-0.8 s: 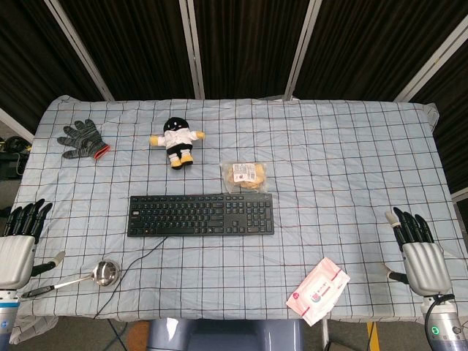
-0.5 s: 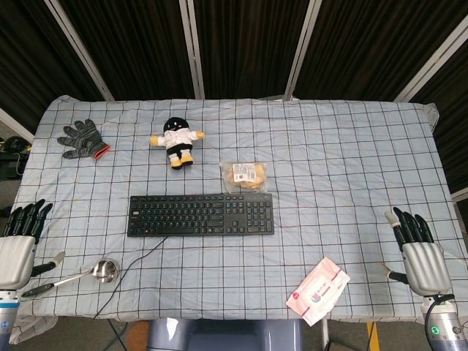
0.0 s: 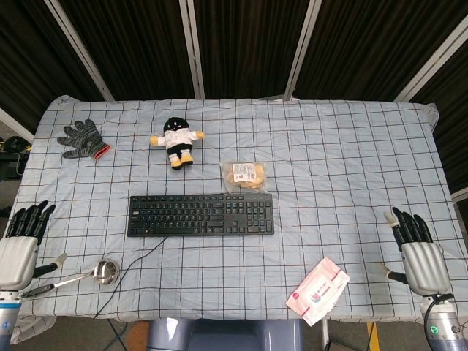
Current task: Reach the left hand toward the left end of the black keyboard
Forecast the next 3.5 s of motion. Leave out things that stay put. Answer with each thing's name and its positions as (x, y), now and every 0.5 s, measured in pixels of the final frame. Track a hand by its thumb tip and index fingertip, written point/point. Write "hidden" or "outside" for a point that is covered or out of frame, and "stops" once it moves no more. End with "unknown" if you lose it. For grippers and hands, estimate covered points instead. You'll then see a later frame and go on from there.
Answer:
left robot hand: (65, 254)/(54, 205) (67, 240)/(70, 203) (97, 238)/(103, 208) (127, 233)/(135, 211) (135, 234)/(140, 213) (142, 235)/(143, 214) (142, 236)/(143, 215) (144, 232)/(146, 212)

